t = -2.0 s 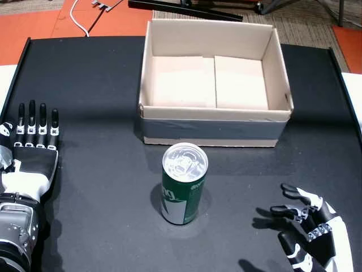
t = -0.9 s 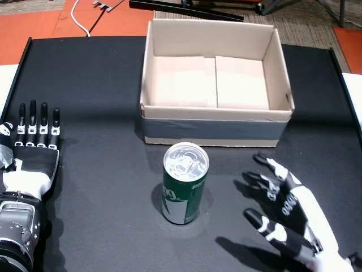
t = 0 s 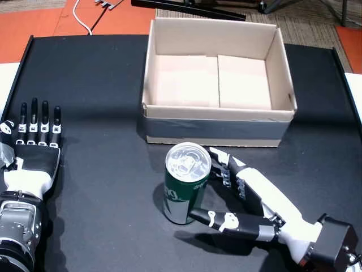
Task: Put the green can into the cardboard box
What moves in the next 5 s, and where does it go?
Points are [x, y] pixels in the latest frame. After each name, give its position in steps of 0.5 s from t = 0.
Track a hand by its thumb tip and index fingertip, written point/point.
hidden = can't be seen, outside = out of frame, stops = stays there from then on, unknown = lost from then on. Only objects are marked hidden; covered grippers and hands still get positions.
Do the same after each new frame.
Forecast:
green soda can: [186, 184] [186, 184] [186, 184] [186, 184] [177, 182] [182, 185] [190, 182] [201, 94] [214, 46] hidden hidden
right robot hand: [191, 212]/[204, 148] [174, 199]/[179, 134] [170, 197]/[174, 133] [165, 202]/[166, 142] [140, 197]/[139, 144] [140, 184]/[154, 154] [147, 180]/[163, 153] [157, 114]/[171, 67] [166, 64]/[189, 14] outside outside

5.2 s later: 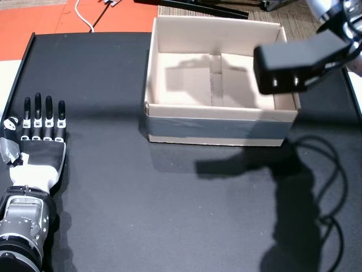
green soda can: hidden hidden hidden [245, 73] [244, 75] [229, 68] [223, 73] [231, 79] [234, 80] stops
right robot hand: outside outside outside [204, 82]/[219, 51] [205, 85]/[221, 53] [201, 77]/[218, 44] [199, 79]/[217, 44] [203, 84]/[217, 35] [196, 66]/[214, 10] outside outside

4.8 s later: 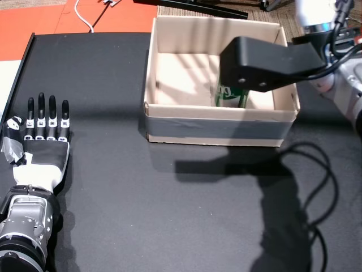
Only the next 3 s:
left robot hand: [18, 118]/[31, 99] [19, 118]/[32, 99] [16, 121]/[29, 102] [17, 122]/[31, 104] [17, 122]/[30, 104] [14, 123]/[27, 104] [12, 124]/[25, 104]
right robot hand: outside [249, 0]/[283, 0] [308, 121]/[340, 19] [315, 195]/[350, 103] [327, 214]/[316, 179] [327, 198]/[304, 187] [325, 184]/[301, 183]

